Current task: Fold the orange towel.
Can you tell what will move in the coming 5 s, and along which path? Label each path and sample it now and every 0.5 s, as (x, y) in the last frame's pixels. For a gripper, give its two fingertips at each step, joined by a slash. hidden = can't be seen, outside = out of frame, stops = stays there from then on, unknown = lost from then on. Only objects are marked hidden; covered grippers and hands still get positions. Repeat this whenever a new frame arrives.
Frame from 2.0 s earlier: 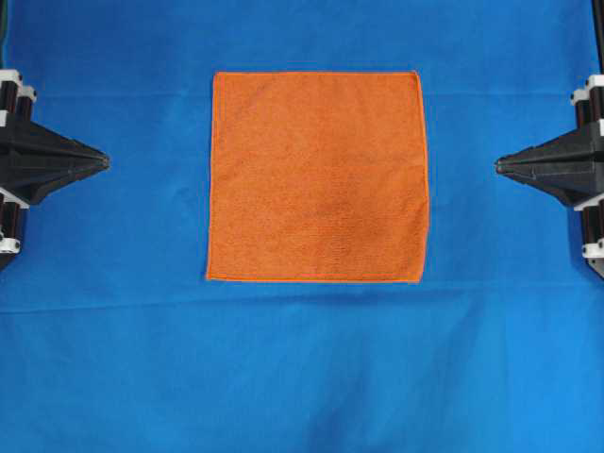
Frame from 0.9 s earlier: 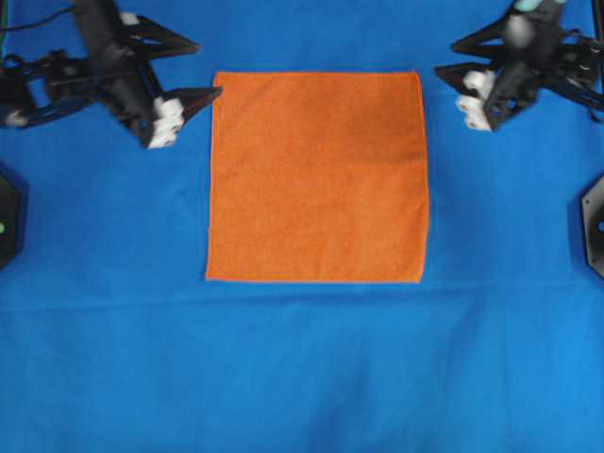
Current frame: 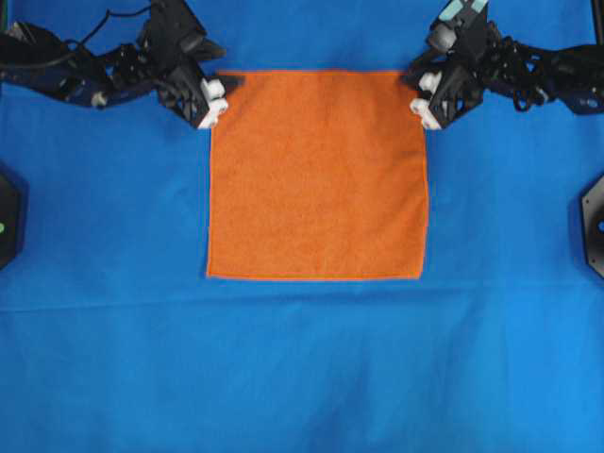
orange towel: (318, 175) (317, 172) (317, 180) (316, 192) (316, 201) (315, 209) (314, 216) stops
robot's left gripper: (225, 55)/(243, 82) (236, 70)/(238, 73) (240, 52)/(242, 55) (233, 89)/(235, 93) (228, 187)/(228, 191) (233, 217)/(233, 221) (233, 216)/(231, 266) (219, 152)/(224, 199) (224, 135)/(235, 175) (223, 140)/(233, 178) (230, 171)/(231, 175)
robot's right gripper: (401, 86)/(421, 60) (407, 80)/(416, 68) (411, 67)/(421, 54) (412, 94)/(421, 80) (423, 184)/(428, 168) (416, 220)/(420, 204) (409, 249)/(419, 198) (414, 197)/(428, 148) (411, 175)/(431, 133) (408, 184)/(428, 143) (411, 189)/(417, 174)

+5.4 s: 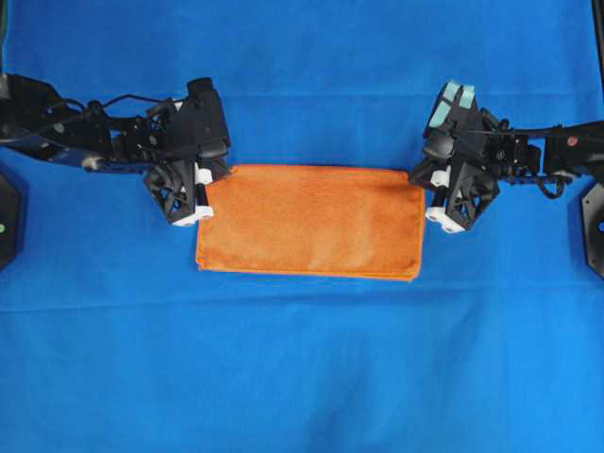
orange towel: (312, 221) (317, 198) (321, 175) (329, 158) (337, 144) (342, 140) (342, 151) (341, 163) (333, 166) (323, 167) (313, 168)
robot's left gripper: (227, 170)/(228, 175) (224, 144)/(225, 150) (220, 145)/(221, 151) (273, 190)/(273, 196) (339, 206)/(339, 213) (402, 213)/(402, 220) (437, 237)/(436, 244) (334, 252)/(334, 258) (318, 253)/(319, 259) (319, 222)/(322, 275) (284, 192)/(283, 251)
robot's right gripper: (409, 186)/(415, 171) (422, 158)/(428, 141) (432, 152)/(438, 134) (416, 81)/(425, 64) (348, 18)/(357, 0) (362, 26)/(371, 7) (384, 41)/(392, 23) (318, 54)/(324, 35) (310, 57)/(316, 39) (308, 79)/(324, 23) (341, 93)/(357, 37)

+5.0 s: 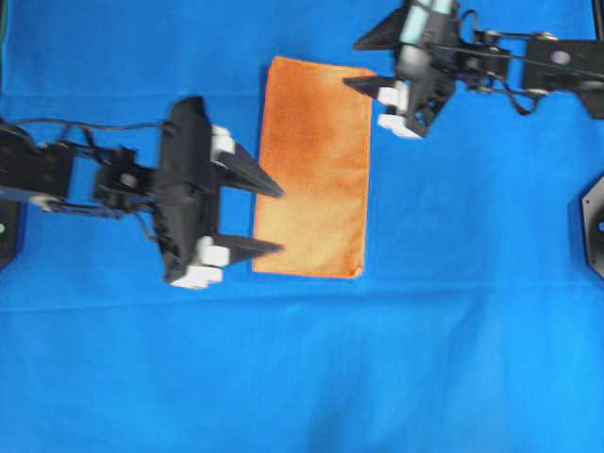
orange towel: (313, 168) (313, 168) (313, 168) (313, 168) (313, 168) (312, 167) (311, 162) (311, 136) (311, 130) (312, 152) (312, 168)
robot's left gripper: (284, 191)/(282, 251) (203, 121)/(209, 179) (192, 124)/(198, 181) (226, 69)/(241, 121) (272, 41)/(293, 81) (277, 58)/(287, 75) (281, 66)/(283, 71) (282, 35)/(284, 39) (284, 19)/(286, 24) (279, 77)/(281, 82) (267, 177)/(268, 182)
robot's right gripper: (341, 94)/(357, 37) (405, 157)/(414, 98) (417, 175)/(423, 116) (388, 117)/(406, 66) (354, 90)/(376, 49) (352, 91)/(369, 60) (354, 84)/(361, 70) (360, 51)/(368, 36) (360, 31)/(369, 16) (362, 87)/(369, 69) (361, 182)/(365, 164)

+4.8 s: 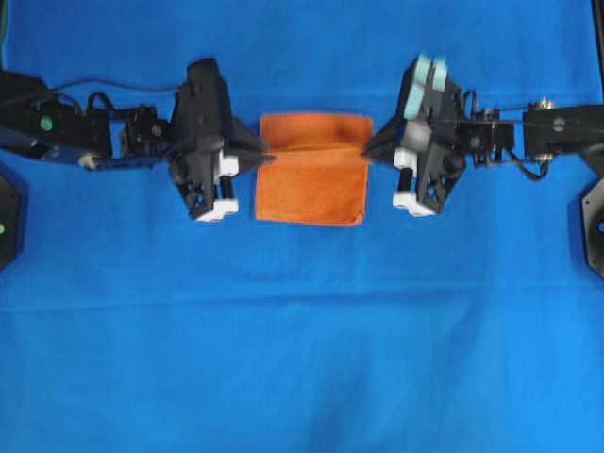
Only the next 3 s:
robot's left gripper: (273, 151)/(274, 157) (271, 200)/(271, 206) (270, 178)/(273, 223) (226, 152)/(229, 209) (123, 134)/(123, 197) (93, 147)/(91, 206) (93, 147)/(91, 206)
robot's right gripper: (362, 159)/(366, 141) (356, 197)/(360, 180) (348, 223)/(358, 171) (389, 189)/(400, 132) (481, 185)/(490, 124) (498, 206)/(503, 148) (497, 206)/(502, 148)

